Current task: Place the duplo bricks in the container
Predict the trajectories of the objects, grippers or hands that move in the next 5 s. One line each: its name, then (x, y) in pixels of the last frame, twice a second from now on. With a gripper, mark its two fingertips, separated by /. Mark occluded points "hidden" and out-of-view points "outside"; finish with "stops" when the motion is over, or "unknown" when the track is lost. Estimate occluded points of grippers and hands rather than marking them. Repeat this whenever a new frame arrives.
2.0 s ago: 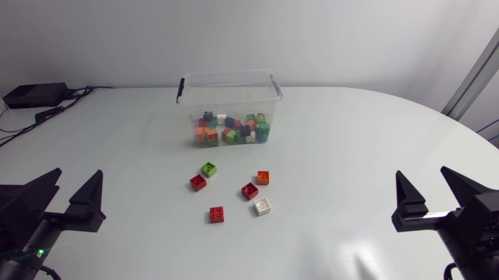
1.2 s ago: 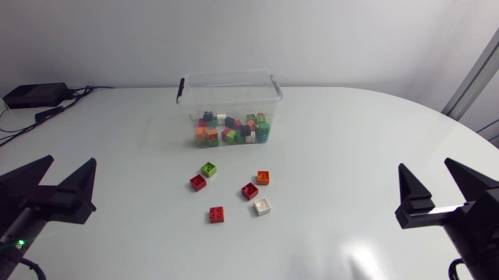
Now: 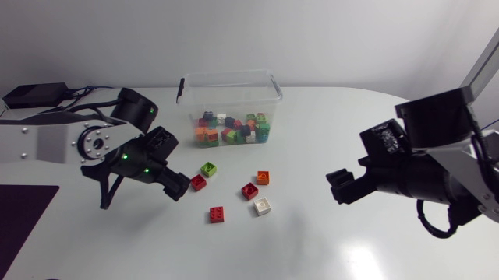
red duplo brick: (198, 183) (198, 183) hidden (202, 176) (199, 142) (197, 95) (203, 77) (218, 128) (221, 135) stops
robot's left gripper: (164, 174)/(188, 193) (184, 174)/(202, 193) (194, 182)/(205, 194) (195, 183)/(201, 190) (194, 149)/(201, 156) (192, 100)/(201, 105) (197, 76)/(207, 80) (184, 83)/(207, 90) (157, 111)/(184, 122) (183, 151)/(206, 165) (196, 161)/(215, 175)
robot's right gripper: (324, 183)/(358, 167) (305, 216)/(330, 193) (285, 223)/(307, 200) (263, 225)/(285, 206) (254, 218)/(275, 203) (259, 213)/(270, 206) (264, 172)/(274, 166) (261, 116)/(272, 111) (249, 90)/(259, 86) (244, 84)/(259, 79) (255, 91)/(283, 81)

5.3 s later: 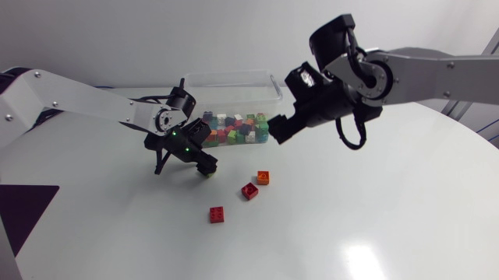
lime green duplo brick: (208, 169) (208, 161) (208, 141) (210, 102) (215, 79) (221, 106) (223, 123) stops
orange duplo brick: (264, 177) (264, 177) (264, 177) (264, 177) (268, 168) (269, 145) (253, 103) (244, 91) (243, 107) (244, 120) (246, 123)
robot's left gripper: (200, 164)/(215, 175) (208, 170)/(214, 175) (203, 135)/(211, 140) (206, 100)/(214, 106) (212, 79)/(221, 83) (200, 67)/(222, 73) (169, 69)/(199, 83) (174, 138)/(195, 163) (195, 181)/(206, 215) (206, 206)/(210, 239) (216, 206)/(218, 228)
robot's right gripper: (267, 136)/(294, 121) (277, 185)/(287, 158) (268, 192)/(271, 167) (262, 193)/(264, 174) (268, 181)/(269, 174) (269, 164)/(270, 155) (249, 104)/(254, 96) (234, 80)/(240, 75) (236, 90)/(253, 79) (260, 129)/(278, 111) (260, 193)/(279, 172)

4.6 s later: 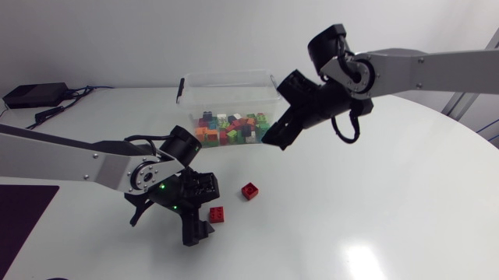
red duplo brick: (217, 215) (217, 215) (207, 205) (193, 170) (200, 108) (207, 70) (215, 98) (223, 127) (225, 132) stops
red duplo brick: (249, 191) (249, 191) (249, 191) (251, 191) hidden hidden hidden hidden hidden (231, 121) (231, 123)
robot's left gripper: (209, 204)/(212, 237) (217, 210)/(219, 227) (207, 204)/(209, 215) (193, 171)/(196, 182) (200, 110)/(207, 118) (206, 73)/(214, 77) (195, 59)/(220, 69) (148, 36)/(182, 46) (133, 56)/(169, 66) (103, 78)/(141, 89) (71, 100)/(115, 109)
robot's right gripper: (260, 146)/(278, 127) (257, 196)/(276, 175) (248, 208)/(268, 189) (245, 199)/(256, 190) (257, 176)/(265, 170) (262, 135)/(271, 130) (256, 99)/(266, 94) (249, 79)/(258, 76) (227, 77)/(242, 70) (252, 73)/(280, 59) (317, 89)/(354, 72)

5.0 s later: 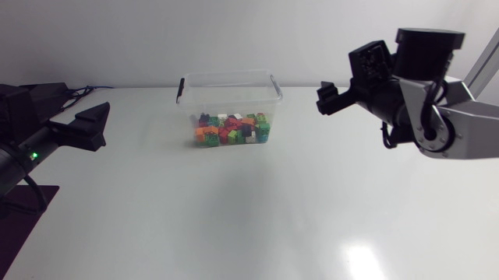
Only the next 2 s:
robot's left gripper: (71, 100)/(115, 109) (60, 113)/(106, 123) (56, 133)/(103, 143) (57, 156)/(103, 162) (64, 173)/(107, 176)
robot's right gripper: (317, 89)/(354, 72) (375, 107)/(422, 92) (414, 131)/(471, 121) (404, 155)/(456, 150) (391, 174)/(435, 173)

